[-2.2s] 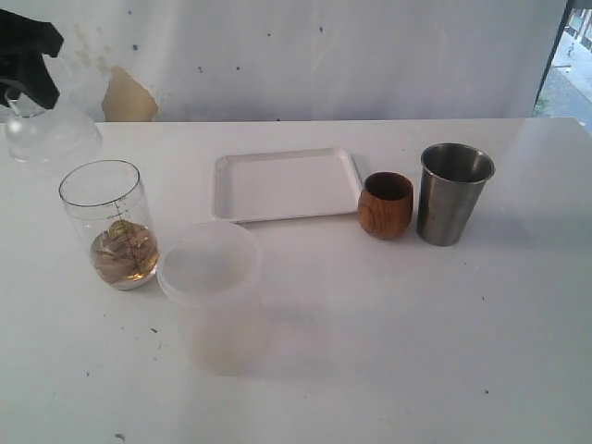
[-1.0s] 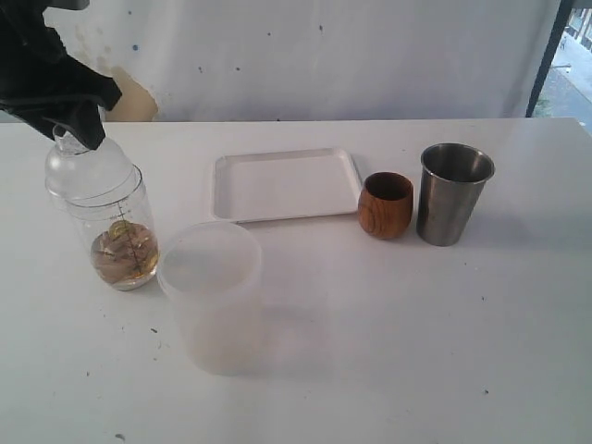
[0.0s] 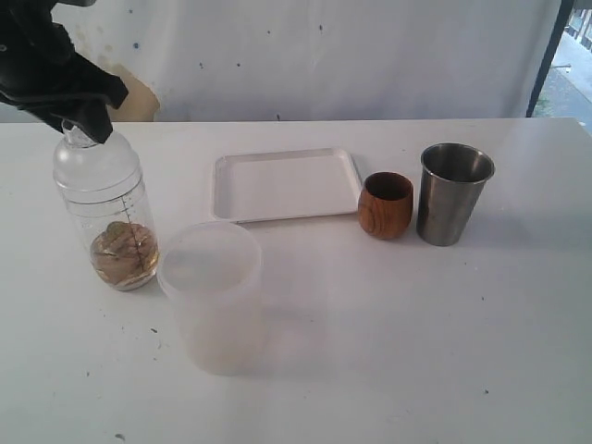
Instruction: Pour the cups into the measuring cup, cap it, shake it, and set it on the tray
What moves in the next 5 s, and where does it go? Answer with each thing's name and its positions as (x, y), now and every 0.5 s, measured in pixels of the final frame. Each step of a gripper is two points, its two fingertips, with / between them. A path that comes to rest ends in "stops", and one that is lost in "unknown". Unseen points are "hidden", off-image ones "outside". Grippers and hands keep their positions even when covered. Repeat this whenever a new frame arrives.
robot's left gripper: (73, 127)/(109, 136) (72, 132)/(108, 141) (67, 105)/(104, 114) (76, 125)/(112, 133) (75, 131)/(111, 139) (74, 140)/(110, 148) (72, 143)/(116, 152) (61, 124)/(112, 135) (79, 127)/(80, 127) (86, 141)/(86, 141) (93, 150)/(93, 150)

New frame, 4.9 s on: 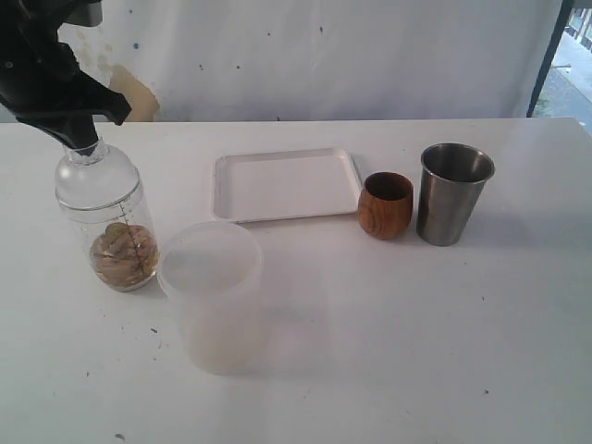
robot's left gripper: (93, 150)/(93, 150) (95, 154)/(95, 154) (96, 151)/(97, 152) (70, 125)/(110, 136) (16, 18)/(75, 34) outside/(34, 86) outside/(56, 179) (47, 265)/(127, 295) (82, 231)/(156, 247) (103, 208)/(173, 223) (95, 208)/(167, 220)

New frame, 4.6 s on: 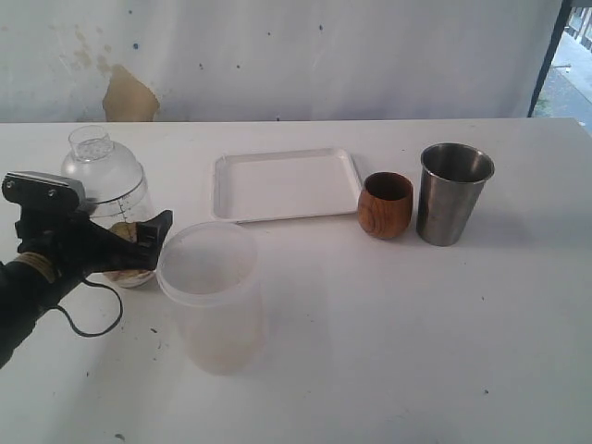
clear domed shaker lid: (103, 167) (103, 167) (106, 153) (115, 116) (124, 79) (94, 44) (46, 38) (39, 41) (20, 35) (11, 22) (11, 20)
clear measuring shaker cup: (117, 224) (117, 224) (120, 213) (130, 186) (139, 159) (113, 131) (76, 130) (70, 132) (48, 128) (31, 118) (25, 117)
robot's left gripper: (101, 208)/(172, 222) (96, 206)/(168, 218) (101, 195)/(170, 208) (106, 195)/(166, 207) (120, 110)/(183, 131) (108, 89)/(174, 108) (63, 82)/(135, 96) (42, 83)/(116, 92) (3, 89)/(79, 87) outside/(70, 77) outside/(73, 76)

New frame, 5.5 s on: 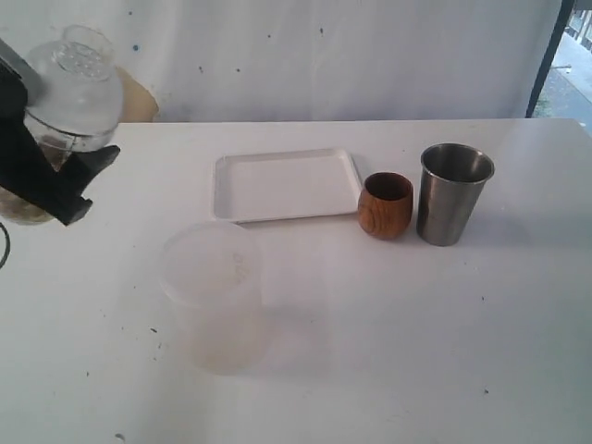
clear domed shaker lid: (76, 85) (123, 159) (134, 184) (138, 184) (137, 169) (139, 160) (148, 164) (151, 144) (151, 139) (153, 144) (159, 148)
clear measuring shaker cup: (41, 163) (57, 166) (60, 166) (60, 158) (59, 143) (60, 129) (67, 115) (69, 83) (71, 67) (79, 63) (91, 59)
robot's left gripper: (50, 90)/(115, 151) (91, 118)/(118, 203) (120, 138)/(120, 221) (121, 126)/(117, 208) (121, 109)/(124, 193) (129, 98)/(121, 178) (138, 90)/(124, 166) (143, 64)/(125, 138) (149, 70)/(122, 138) (156, 70)/(126, 133) (169, 70)/(134, 129)

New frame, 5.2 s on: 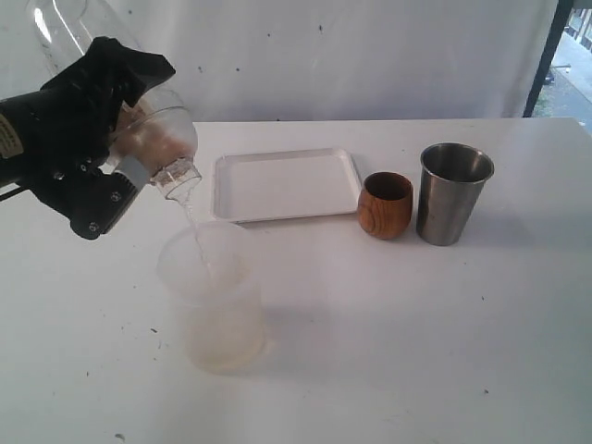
clear domed shaker lid: (161, 150) (164, 147) (176, 151) (178, 158) (172, 153) (162, 159) (154, 172) (174, 158) (167, 165) (161, 169) (157, 171)
clear measuring shaker cup: (96, 57) (105, 53) (124, 53) (134, 58) (137, 52) (132, 56) (128, 67) (150, 54) (147, 59) (144, 63) (140, 67)
robot's left gripper: (170, 69)/(134, 126) (178, 62)/(141, 117) (195, 68)/(154, 118) (204, 75)/(159, 119) (204, 72)/(154, 110) (197, 76)/(142, 109) (194, 89)/(137, 118) (219, 72)/(157, 99) (215, 80)/(150, 102) (207, 89)/(141, 111) (203, 91)/(138, 116)

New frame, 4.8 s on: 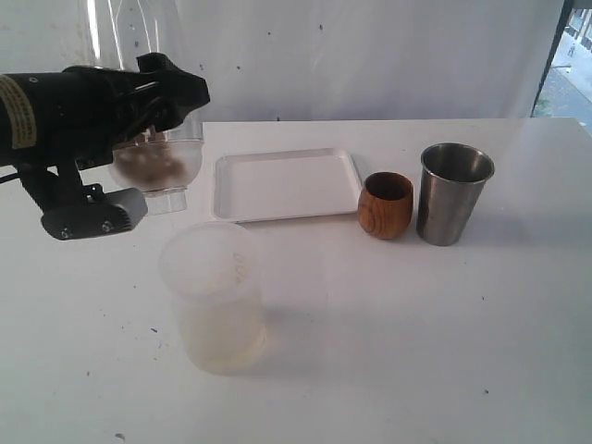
clear domed shaker lid: (157, 171) (157, 171) (176, 182) (176, 183) (195, 166) (202, 96) (205, 12) (222, 42) (240, 73) (250, 93) (250, 97)
clear measuring shaker cup: (141, 67) (139, 67) (161, 74) (163, 76) (158, 67) (188, 72) (228, 81) (238, 110) (247, 138) (253, 157) (253, 161)
robot's left gripper: (204, 91)/(138, 115) (203, 92)/(137, 116) (225, 99)/(159, 122) (225, 102)/(158, 121) (231, 84)/(171, 121) (193, 23)/(246, 100) (214, 42)/(264, 52) (240, 92)/(283, 110) (251, 118)/(290, 136) (250, 115)/(293, 136) (247, 104)/(294, 127)

